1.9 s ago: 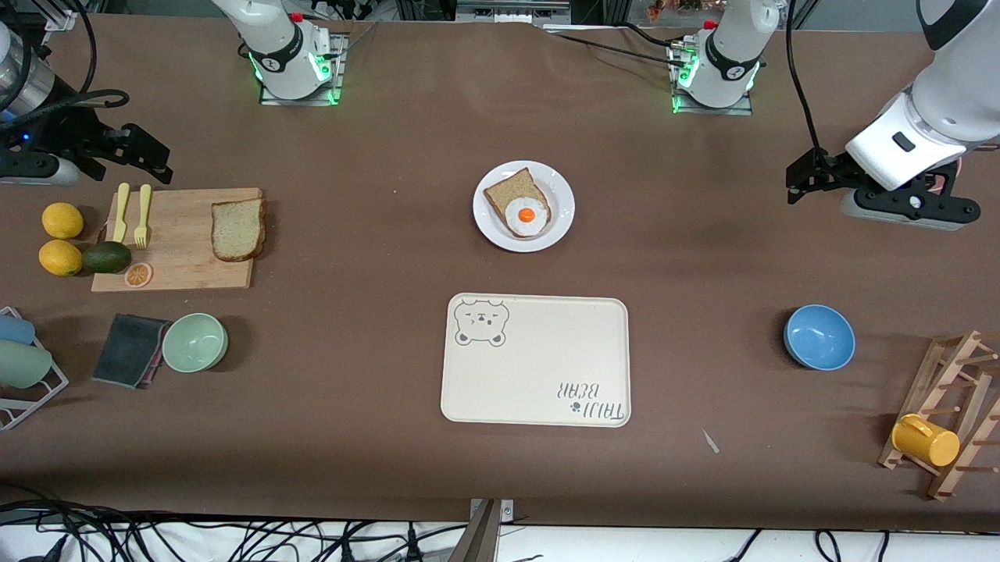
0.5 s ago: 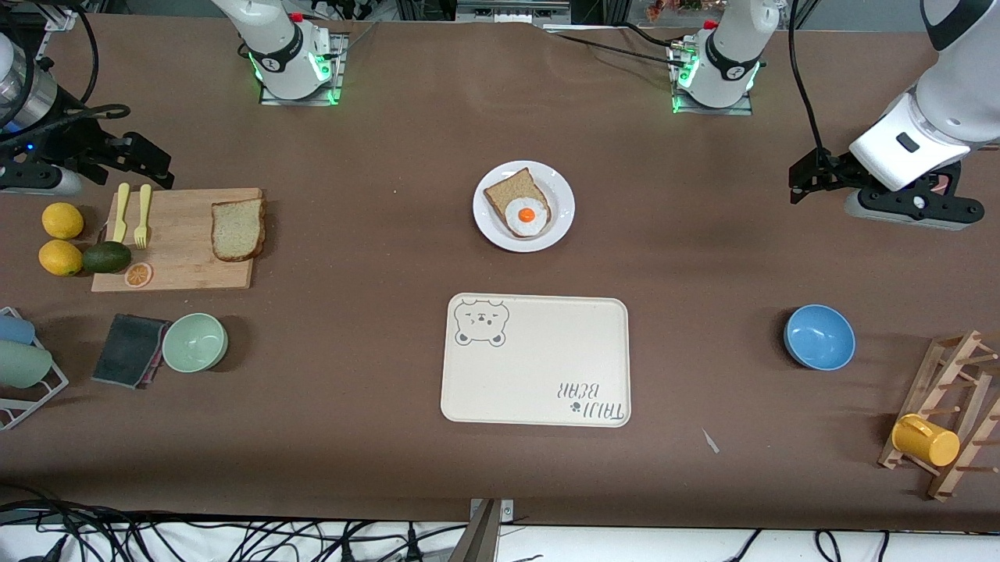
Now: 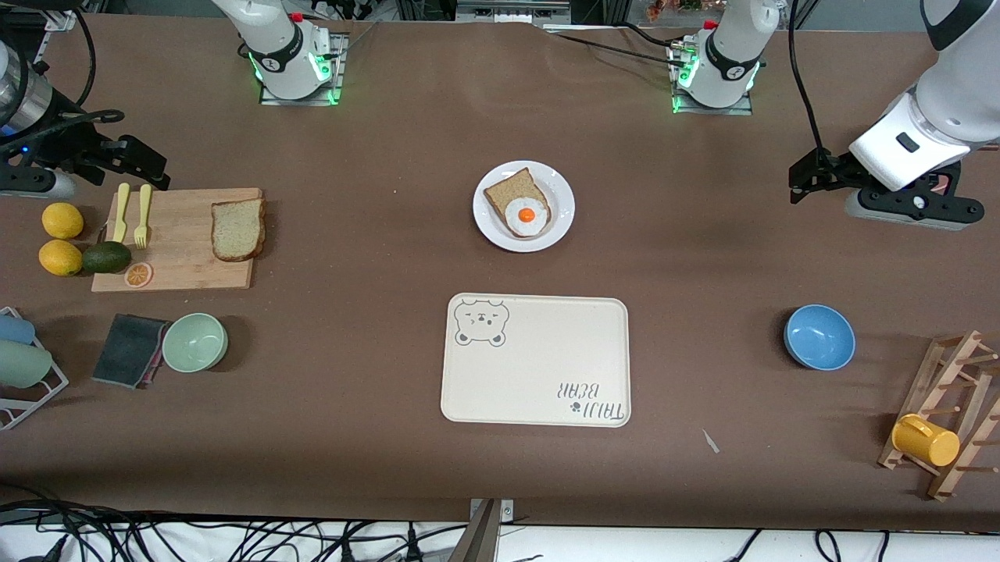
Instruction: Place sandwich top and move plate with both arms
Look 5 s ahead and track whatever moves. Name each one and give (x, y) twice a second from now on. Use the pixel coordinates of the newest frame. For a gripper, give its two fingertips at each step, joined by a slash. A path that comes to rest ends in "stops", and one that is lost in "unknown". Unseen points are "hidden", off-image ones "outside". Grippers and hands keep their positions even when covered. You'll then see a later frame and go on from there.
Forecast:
robot's right gripper: (104, 180)/(164, 185) (107, 181)/(166, 186) (145, 200)/(199, 204) (178, 237)/(231, 237) (201, 236)/(251, 237) (223, 232)/(267, 231) (227, 234)/(265, 232) (235, 234)/(269, 233) (238, 233)/(257, 233) (232, 236)/(238, 236) (260, 221)/(265, 222)

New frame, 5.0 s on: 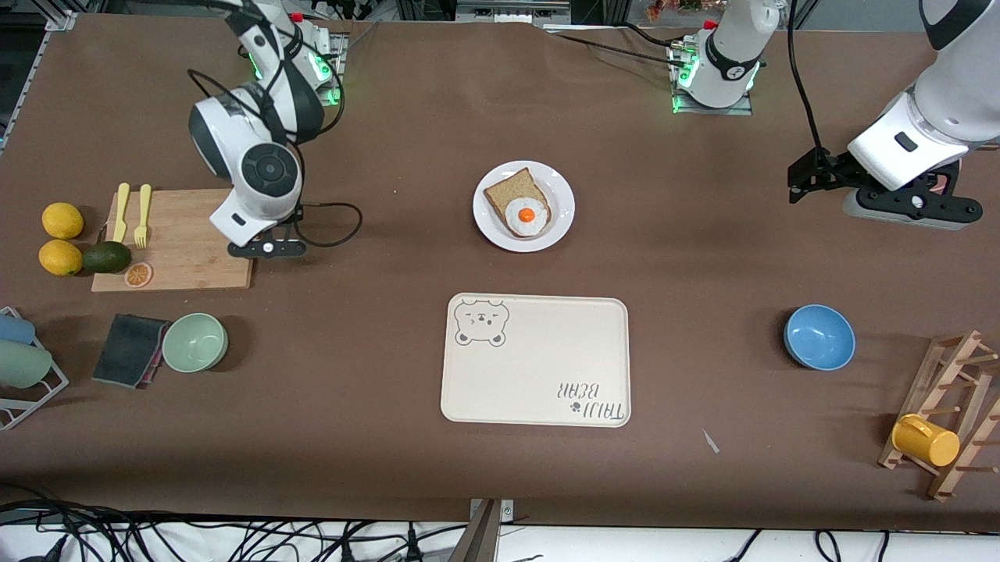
plain bread slice: hidden (359, 209) (426, 194) (485, 202) (495, 192) (507, 199) (509, 200) (534, 204) stops
robot's left gripper: (794, 196)/(856, 206) (794, 196)/(856, 206) (793, 196)/(856, 206) (793, 196)/(856, 206) (793, 196)/(856, 206) (793, 196)/(856, 206) (793, 196)/(856, 206) (793, 196)/(856, 206) (783, 191)/(844, 202) (717, 178)/(762, 196) (658, 205)/(686, 228)
robot's right gripper: (259, 222)/(264, 222) (344, 198)/(348, 198) (431, 173)/(435, 172) (495, 189)/(499, 188) (504, 180)/(507, 179) (517, 187)/(521, 186) (517, 188)/(528, 185) (504, 192)/(543, 183) (437, 215)/(486, 213) (321, 219)/(377, 224) (206, 199)/(264, 207)

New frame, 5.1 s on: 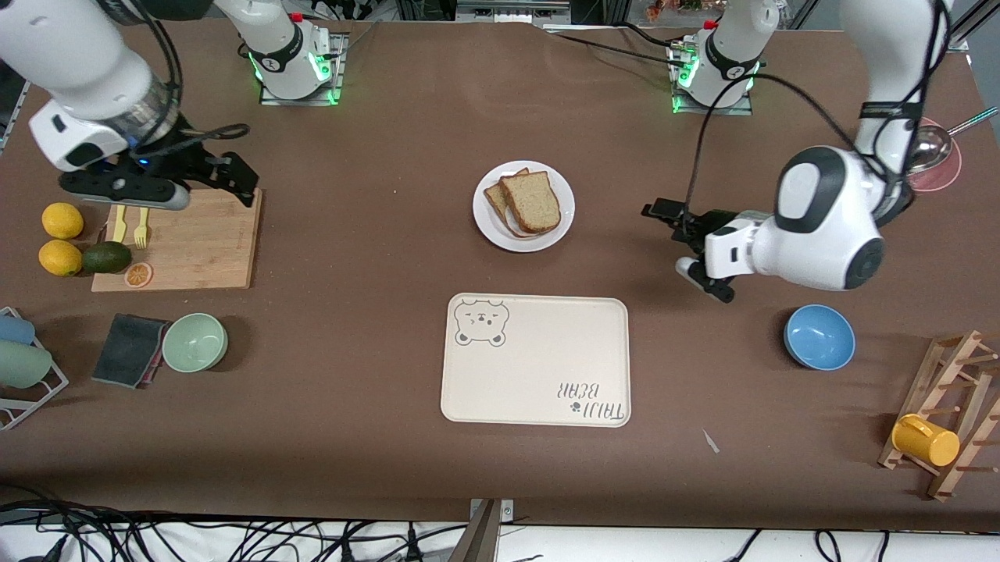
plain bread slice: (531, 201) (531, 201) (531, 201) (530, 201) (529, 200) (525, 202) (522, 210) (525, 238) (531, 278) (537, 318) (535, 336)
white round plate: (523, 206) (523, 206) (523, 206) (523, 206) (521, 205) (517, 207) (515, 213) (517, 241) (522, 283) (528, 324) (526, 342)
bread slice with fried egg: (519, 203) (519, 203) (519, 203) (518, 203) (516, 202) (514, 203) (511, 210) (512, 238) (517, 279) (522, 320) (520, 338)
robot's left gripper: (648, 208)/(676, 231) (584, 206)/(605, 228) (570, 204)/(583, 223) (566, 207)/(574, 218) (562, 210)/(565, 213) (555, 209)/(556, 210) (551, 220)/(552, 220) (570, 239)/(570, 239) (580, 304)/(581, 304) (576, 334)/(577, 334) (568, 336)/(569, 336)
robot's right gripper: (192, 196)/(251, 203) (122, 172)/(182, 178) (126, 164)/(184, 170) (126, 172)/(185, 175) (121, 172)/(180, 173) (115, 171)/(175, 173) (112, 171)/(172, 172) (116, 172)/(176, 173) stops

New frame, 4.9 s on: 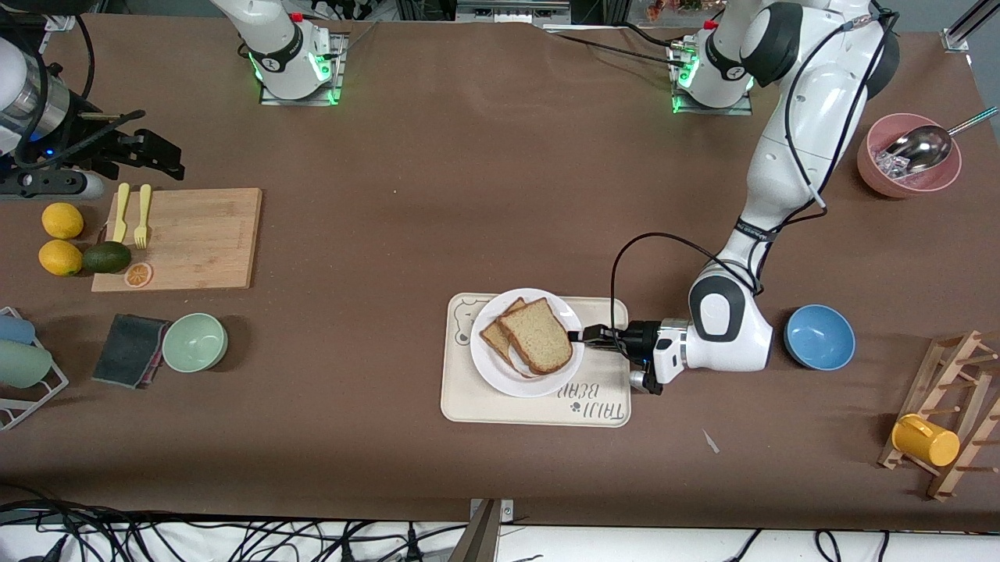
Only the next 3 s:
robot's left gripper: (568, 336)/(569, 337) (564, 337)/(570, 341) (580, 322)/(598, 335) (622, 299)/(654, 312) (699, 260)/(750, 274) (736, 213)/(801, 221) (782, 208)/(845, 208)

